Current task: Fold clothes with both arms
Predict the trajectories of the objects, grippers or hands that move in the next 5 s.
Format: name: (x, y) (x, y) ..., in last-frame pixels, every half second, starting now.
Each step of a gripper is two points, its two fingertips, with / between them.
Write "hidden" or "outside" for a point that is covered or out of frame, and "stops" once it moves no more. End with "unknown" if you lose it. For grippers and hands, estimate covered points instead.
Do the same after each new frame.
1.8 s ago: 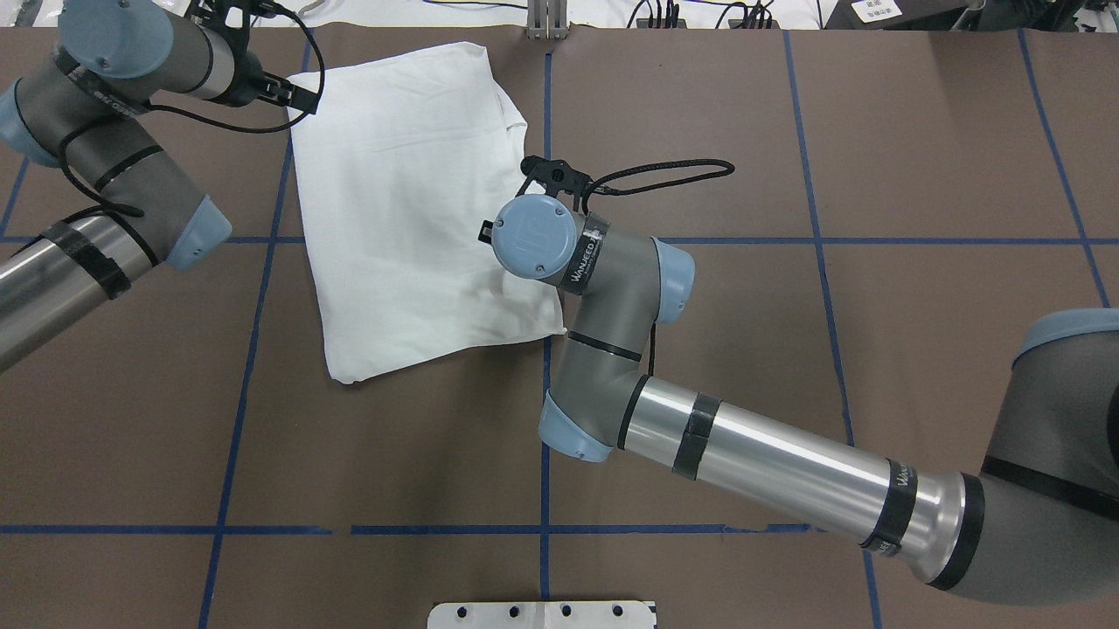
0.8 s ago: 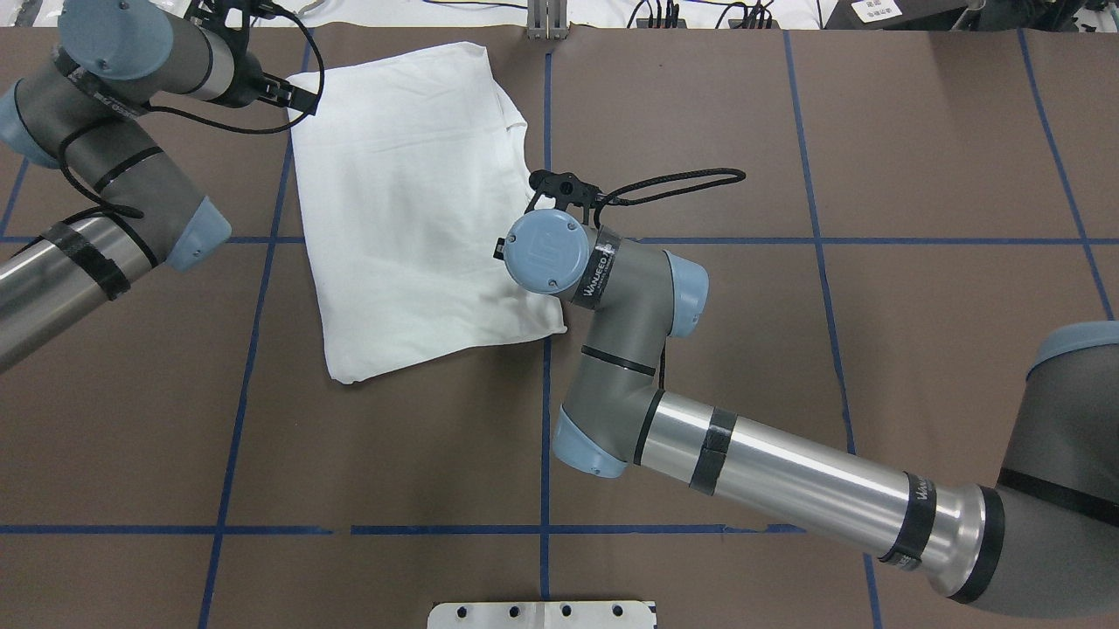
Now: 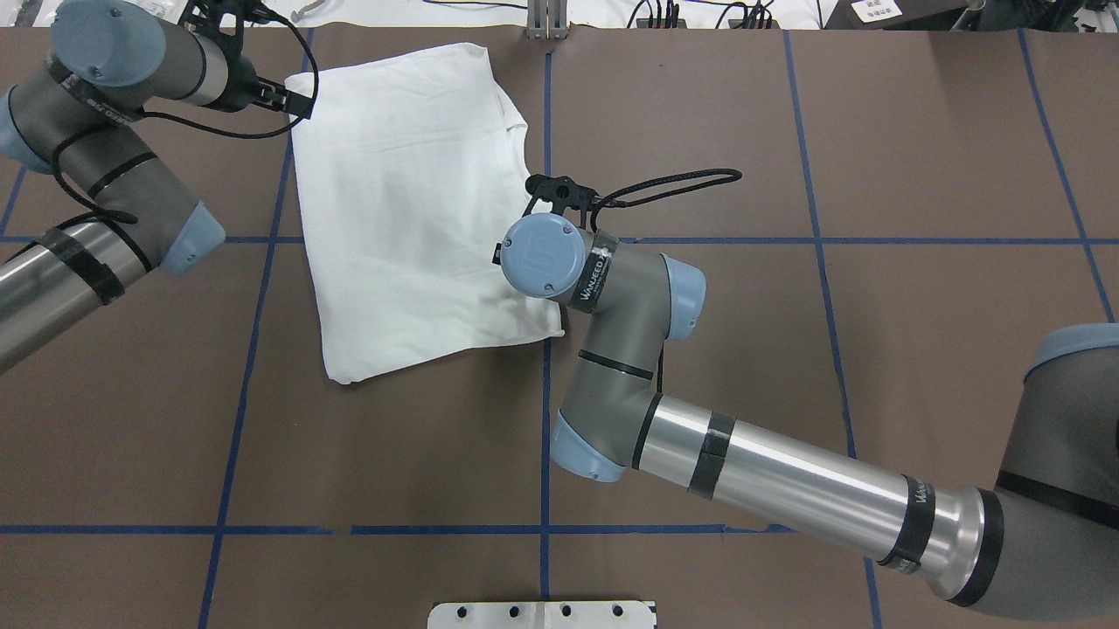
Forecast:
white garment: (420, 213) (426, 216) (477, 244) (510, 276) (519, 288) stops
robot's left gripper: (253, 88)/(310, 110) (254, 87)/(311, 109) (260, 86)/(316, 108) (273, 104)/(327, 124) (303, 226)/(356, 239) (335, 368)/(388, 375) (367, 411)/(415, 413) (384, 418)/(429, 420) (391, 421)/(428, 423) (397, 437)/(435, 440) (410, 440)/(433, 441)
robot's right gripper: (536, 270)/(552, 274) (545, 268)/(549, 268) (601, 280)/(605, 281) (630, 354)/(633, 355) (629, 371)/(632, 372) stops

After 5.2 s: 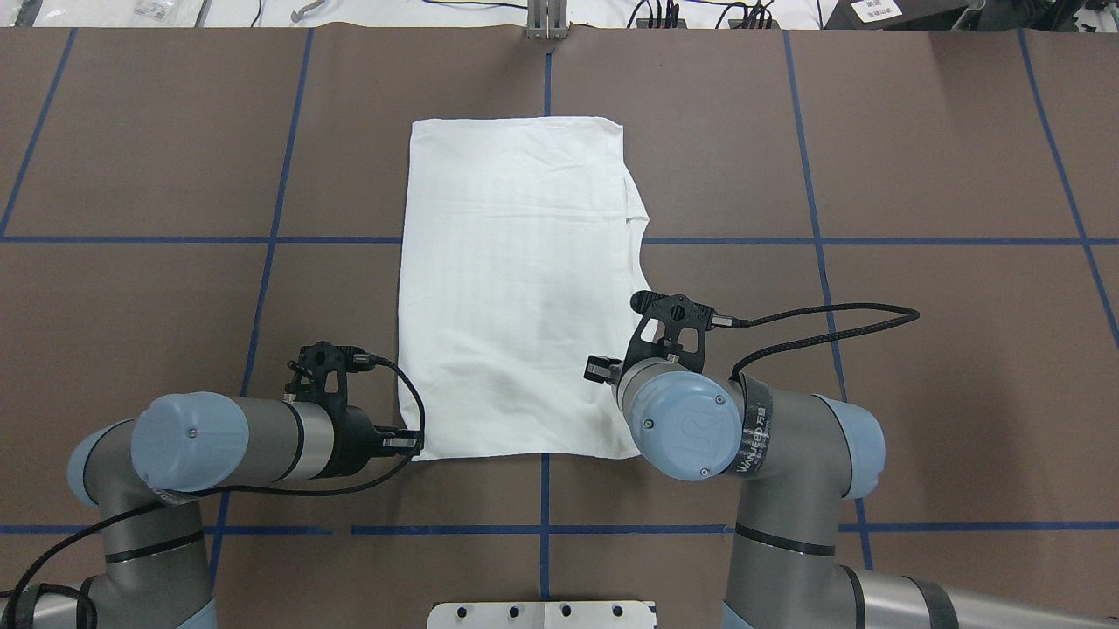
white garment: (519, 288) (544, 313) (563, 348) (570, 370) (571, 338) (572, 313) (575, 304) (572, 296) stops
robot's left gripper: (419, 440)/(427, 441) (427, 438)/(428, 438) (429, 449)/(430, 449) (437, 457)/(438, 458) (460, 350)/(461, 350) (479, 256)/(480, 256) (494, 213)/(495, 213) (484, 212)/(488, 212) (431, 178)/(468, 187) (358, 146)/(414, 168) (353, 146)/(408, 168)
robot's right gripper: (627, 371)/(631, 371) (653, 380)/(657, 381) (667, 424)/(671, 425) (677, 424)/(681, 425) (681, 369)/(685, 370) (680, 319)/(683, 320) (680, 279)/(684, 280) (667, 253)/(671, 254) (625, 234)/(676, 250) (563, 268)/(626, 286) (547, 316)/(608, 336)

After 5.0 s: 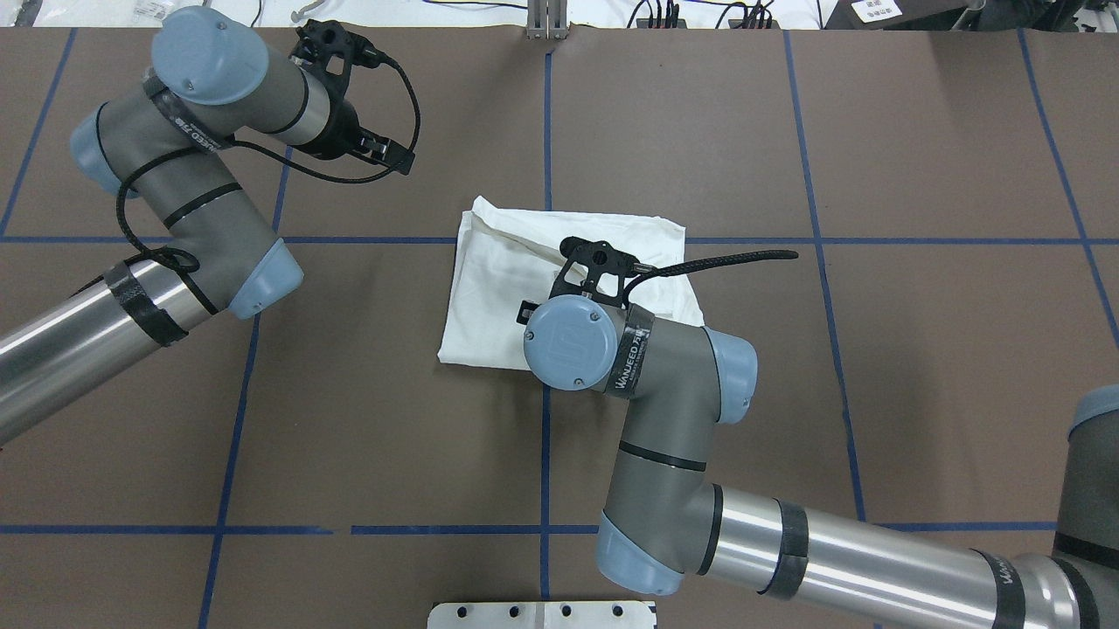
robot's left gripper: (353, 147)/(408, 168) (352, 148)/(408, 169) (352, 148)/(407, 169) (350, 149)/(406, 170) (345, 152)/(400, 173) (338, 155)/(394, 176) (341, 154)/(397, 176) (344, 153)/(400, 176) (345, 155)/(401, 178) (324, 161)/(381, 187) (165, 135)/(229, 178)
robot's right gripper: (548, 316)/(609, 336) (568, 279)/(625, 299) (598, 197)/(651, 217) (596, 155)/(652, 174) (587, 180)/(647, 197) (595, 242)/(656, 259) (613, 241)/(673, 259) (624, 194)/(679, 213) (633, 173)/(681, 189) (715, 142)/(777, 153) (923, 140)/(991, 135)

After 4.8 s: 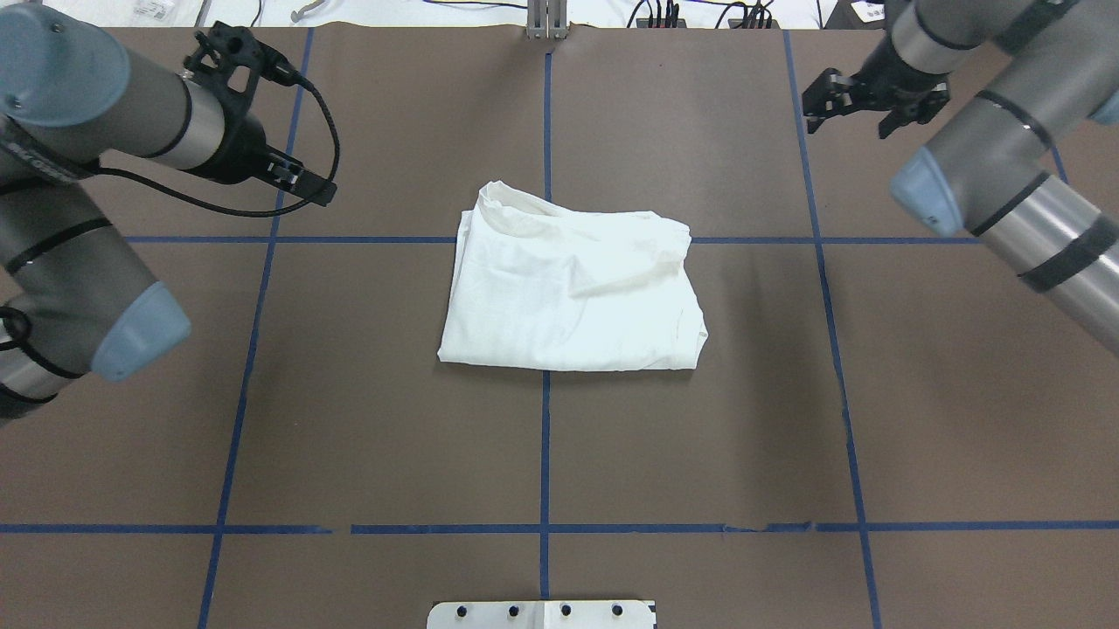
robot's left gripper: (269, 159)/(328, 192) outside/(69, 152) outside outside outside stops
robot's right gripper: (814, 132)/(880, 135) (1052, 168)/(1117, 155) outside outside outside outside outside outside outside stops

